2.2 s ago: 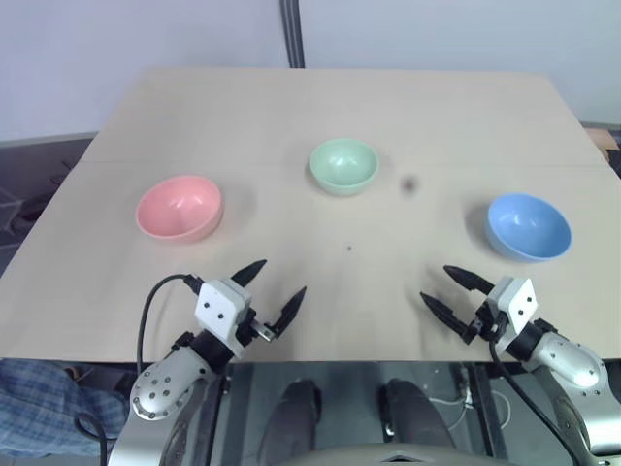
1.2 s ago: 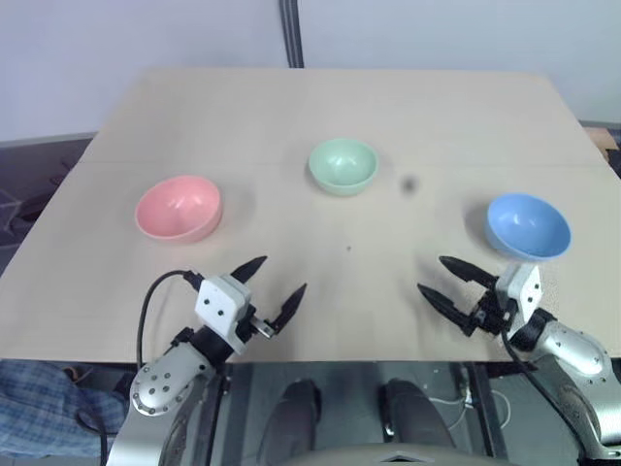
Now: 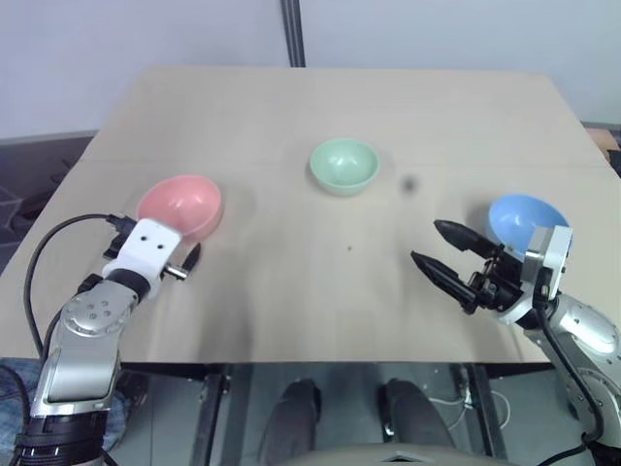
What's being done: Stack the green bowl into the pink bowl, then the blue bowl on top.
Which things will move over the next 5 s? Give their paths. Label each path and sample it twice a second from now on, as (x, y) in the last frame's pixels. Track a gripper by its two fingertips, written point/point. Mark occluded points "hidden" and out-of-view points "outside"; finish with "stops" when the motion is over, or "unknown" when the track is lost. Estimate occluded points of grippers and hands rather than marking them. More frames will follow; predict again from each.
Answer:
pink bowl: (180, 209) (174, 210) (168, 212) (236, 225) (322, 241) (341, 245) stops
left gripper: (163, 223)/(200, 243) (172, 223)/(205, 244) (190, 229)/(204, 240) (250, 249)/(255, 257) (319, 270)/(318, 279) (341, 242)/(338, 280) (281, 211)/(294, 253) (217, 202)/(241, 238) (181, 205)/(211, 238) (164, 208)/(197, 237) (154, 211)/(190, 237)
right gripper: (434, 221)/(410, 252) (434, 225)/(411, 254) (435, 226)/(412, 255) (434, 227)/(410, 255) (432, 227)/(408, 255) (432, 228)/(408, 256) (434, 222)/(410, 251) (408, 176)/(387, 205) (351, 143)/(336, 173) (339, 155)/(330, 183) (341, 171)/(336, 192)

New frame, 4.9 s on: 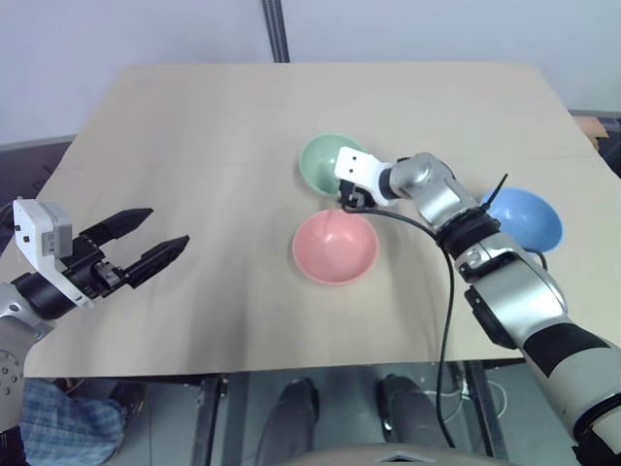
green bowl: (333, 165) (349, 152) (336, 169) (338, 209) (340, 232) (342, 241) stops
blue bowl: (528, 227) (528, 227) (528, 227) (528, 227) (528, 227) (519, 216) (499, 190) (478, 163) (429, 173) (389, 203) (349, 234)
left gripper: (153, 210)/(189, 236) (157, 215)/(192, 240) (191, 204)/(221, 233) (241, 192)/(261, 226) (289, 181)/(300, 220) (323, 173)/(328, 215) (322, 172)/(327, 212) (320, 171)/(326, 210) (298, 177)/(307, 215) (280, 188)/(291, 226) (263, 199)/(275, 237)
right gripper: (340, 169)/(335, 193) (344, 181)/(340, 188) (343, 206)/(338, 218) (390, 211)/(379, 228) (445, 190)/(428, 214) (477, 185)/(458, 207) (467, 187)/(450, 202) (456, 188)/(443, 197) (422, 193)/(411, 207) (397, 201)/(389, 228) (372, 210)/(368, 249)

